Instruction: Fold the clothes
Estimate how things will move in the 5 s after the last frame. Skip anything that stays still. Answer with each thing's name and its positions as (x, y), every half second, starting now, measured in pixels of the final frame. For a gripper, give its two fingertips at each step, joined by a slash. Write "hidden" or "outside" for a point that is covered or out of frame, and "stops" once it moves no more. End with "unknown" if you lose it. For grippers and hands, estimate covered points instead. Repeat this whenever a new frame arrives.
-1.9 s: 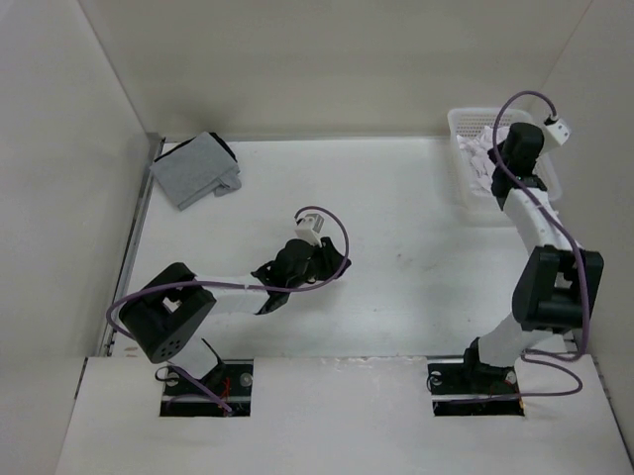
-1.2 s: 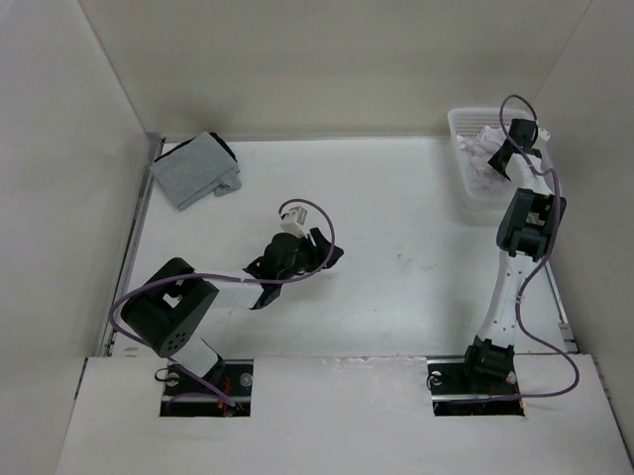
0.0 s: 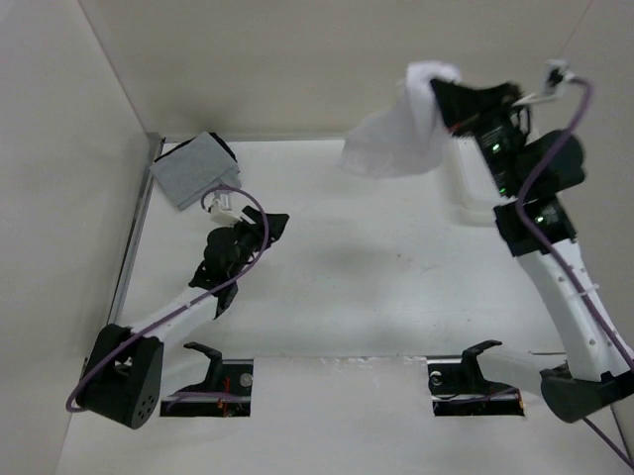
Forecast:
white tank top: (404, 131) (373, 183) (337, 244) (332, 252) (332, 252) (348, 257) (349, 257) (345, 256) stops
robot's left gripper: (275, 222)/(285, 215) (254, 256)/(266, 248) (289, 280)/(302, 277) (289, 278)/(302, 276) (289, 279)/(303, 276) (289, 284)/(304, 281) (313, 294)/(327, 291) (301, 245)/(303, 244) (273, 278)/(289, 277) (272, 291)/(284, 286) (291, 293)/(301, 290)
robot's right gripper: (431, 82)/(432, 83) (386, 259)/(389, 260) (361, 303)/(373, 304) (351, 296)/(361, 296) (367, 294)/(367, 294) (415, 255)/(415, 255) (424, 262)/(424, 262) (412, 239)/(412, 239) (393, 289)/(393, 289) (400, 288)/(400, 288) (400, 286)/(400, 286)

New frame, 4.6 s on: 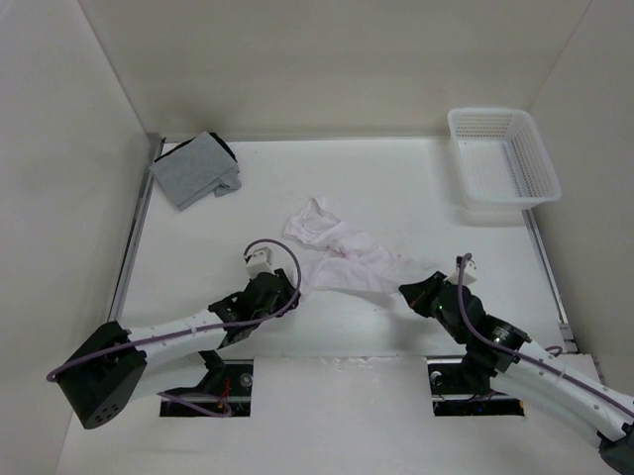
white tank top: (342, 254) (342, 253) (335, 196) (344, 205) (330, 205) (327, 189) (326, 185) (325, 233) (326, 224) (330, 207) (330, 207)
robot's left gripper: (287, 295)/(298, 292) (294, 288)/(296, 288) (217, 158)/(219, 158) (175, 128)/(177, 128) (226, 110)/(228, 108) (197, 72)/(199, 70) (236, 245)/(237, 244) (248, 260)/(250, 259) (265, 143)/(269, 139) (252, 209)/(261, 201) (260, 240)/(268, 233)
robot's right gripper: (401, 286)/(401, 286) (401, 282)/(401, 282) (473, 157)/(473, 157) (505, 109)/(505, 109) (407, 82)/(407, 82) (434, 49)/(434, 49) (384, 264)/(384, 264) (378, 304)/(378, 304) (403, 166)/(403, 166) (389, 212)/(390, 213) (387, 250)/(392, 253)

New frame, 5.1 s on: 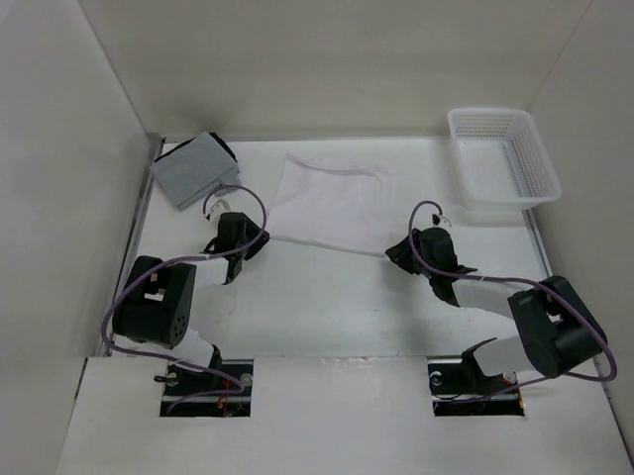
white tank top: (330, 207) (330, 207) (325, 235) (320, 263) (315, 287) (326, 266) (322, 243) (319, 256) (320, 259) (321, 260) (333, 261)
robot's left gripper: (258, 242)/(267, 234) (264, 233)/(265, 231) (263, 233)/(264, 231) (239, 209)/(240, 208) (232, 225)/(233, 223) (254, 211)/(255, 210) (252, 221)/(253, 219) (240, 255)/(242, 253) (240, 259)/(245, 254) (266, 249)/(271, 245) (281, 252)/(288, 249)
robot's right gripper: (387, 250)/(391, 253) (383, 251)/(389, 256) (381, 253)/(381, 253) (403, 249)/(403, 249) (406, 254)/(406, 254) (394, 212)/(394, 212) (396, 222)/(396, 222) (386, 271)/(386, 271) (390, 272)/(401, 279) (375, 266)/(375, 266) (396, 239)/(396, 239)

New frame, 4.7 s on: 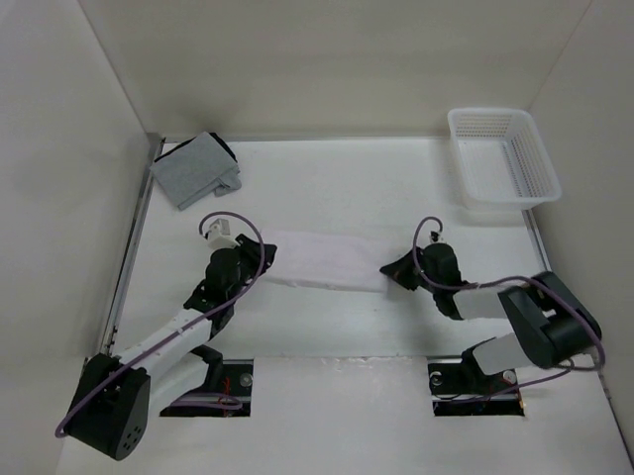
white tank top: (321, 260) (345, 261) (338, 260) stops
robot's left gripper: (268, 249)/(274, 245) (281, 251)/(288, 247) (261, 240)/(267, 236) (276, 250)/(282, 246) (282, 251)/(288, 247) (278, 246)/(285, 242) (278, 248)/(285, 244) (279, 248)/(285, 244) (279, 248)/(285, 244) (288, 253)/(295, 250) (315, 260)/(319, 259)
robot's right gripper: (381, 268)/(381, 268) (387, 232)/(387, 232) (304, 247)/(313, 246) (322, 243)/(322, 243) (310, 270)/(310, 270) (310, 276)/(310, 276) (306, 273)/(306, 273) (308, 264)/(308, 264) (309, 269)/(309, 269) (322, 240)/(322, 241) (323, 232)/(323, 232)

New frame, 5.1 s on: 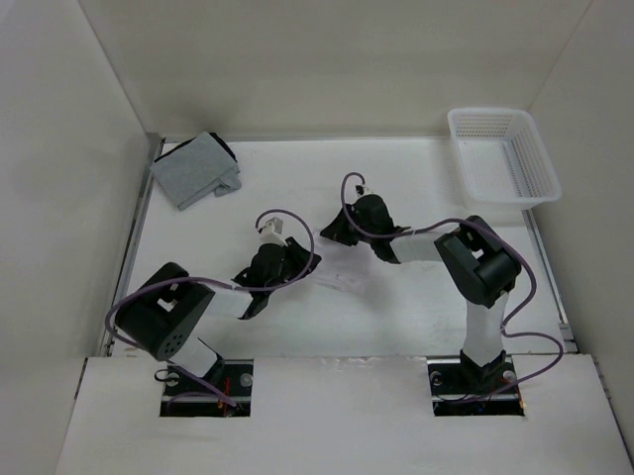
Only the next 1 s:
robot's left gripper: (315, 258)/(319, 256) (312, 262)/(316, 259) (291, 242)/(305, 236)
robot's right gripper: (322, 233)/(322, 233) (323, 225)/(323, 225) (341, 193)/(352, 199)

